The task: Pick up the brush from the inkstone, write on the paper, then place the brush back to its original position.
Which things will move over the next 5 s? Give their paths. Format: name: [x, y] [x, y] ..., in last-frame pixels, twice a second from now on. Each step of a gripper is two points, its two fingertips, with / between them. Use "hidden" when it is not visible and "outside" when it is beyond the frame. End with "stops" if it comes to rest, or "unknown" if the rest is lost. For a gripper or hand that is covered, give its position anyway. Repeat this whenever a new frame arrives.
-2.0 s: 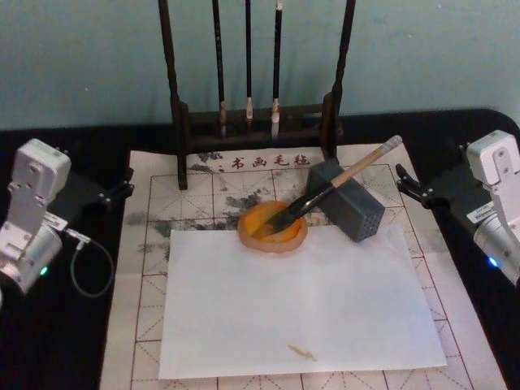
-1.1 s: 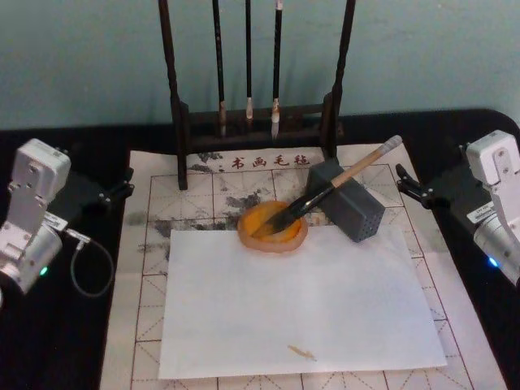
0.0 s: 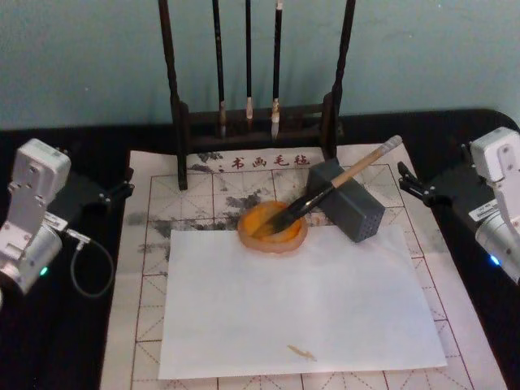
robot's right gripper: [402, 163]/[450, 138] [402, 171]/[448, 155] [385, 180]/[421, 180] [378, 163]/[405, 178] [369, 147]/[392, 168] [370, 137]/[390, 162] [368, 134]/[388, 159] [368, 133]/[387, 158] [368, 133]/[387, 158] [370, 136]/[384, 155] [375, 143]/[380, 150]

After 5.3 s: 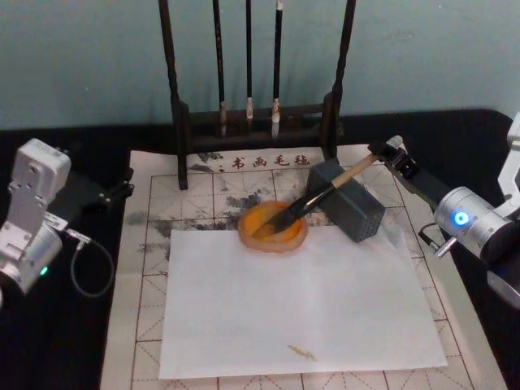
large calligraphy brush with wooden handle: [324, 190] [324, 190] [326, 187] [327, 179] [328, 170] [329, 167] [332, 171] [341, 183] [347, 196] [349, 210] [347, 212]
robot's right gripper: [376, 144]/[380, 149] [376, 144]/[380, 149] [379, 141]/[383, 147] [381, 133]/[384, 140] [386, 122]/[388, 128] [388, 118]/[391, 124] [388, 121]/[391, 127] [399, 129]/[402, 134] [402, 144]/[406, 149] [399, 152]/[402, 157] [394, 155]/[397, 159]

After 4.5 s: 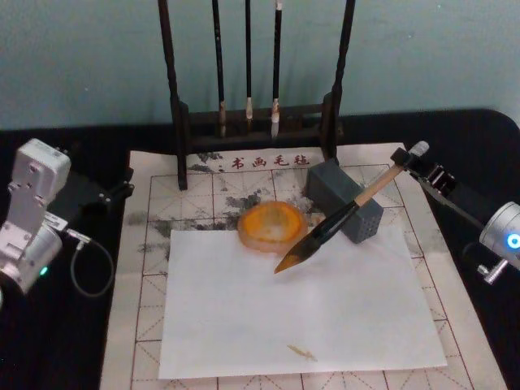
large calligraphy brush with wooden handle: [349, 210] [347, 212] [345, 215] [344, 217] [346, 217] [351, 215] [358, 211] [363, 208] [362, 204] [355, 197] [343, 189]
robot's right gripper: [399, 152]/[402, 157] [394, 155]/[397, 159] [391, 158]/[395, 162] [390, 159]/[394, 163] [391, 162]/[395, 165] [397, 158]/[401, 161] [406, 155]/[410, 159] [412, 152]/[416, 156] [410, 150]/[414, 154] [409, 138]/[412, 143] [396, 128]/[399, 134]

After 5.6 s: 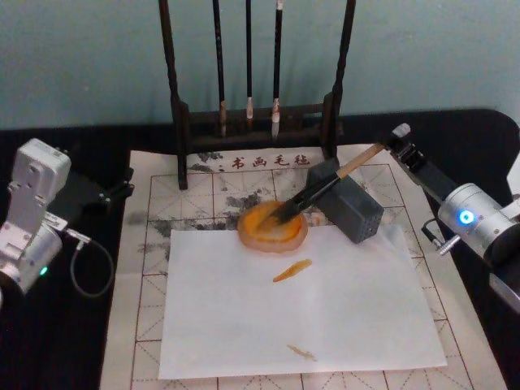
large calligraphy brush with wooden handle: [329, 180] [327, 182] [325, 184] [323, 187] stops
robot's right gripper: [382, 132]/[386, 137] [379, 136]/[383, 141] [377, 139]/[381, 145] [376, 142]/[380, 148] [377, 143]/[381, 148] [376, 142]/[381, 148] [371, 136]/[384, 152] [369, 132]/[388, 157] [369, 132]/[388, 157] [371, 128]/[389, 153] [381, 117]/[398, 143]

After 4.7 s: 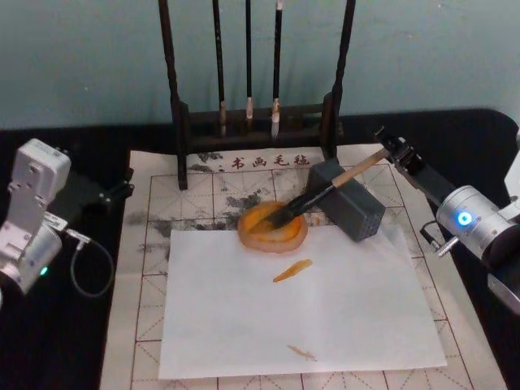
robot's right gripper: [373, 124]/[392, 150] [392, 107]/[410, 134] [429, 110]/[459, 127] [415, 156]/[455, 155] [407, 172]/[450, 164] stops

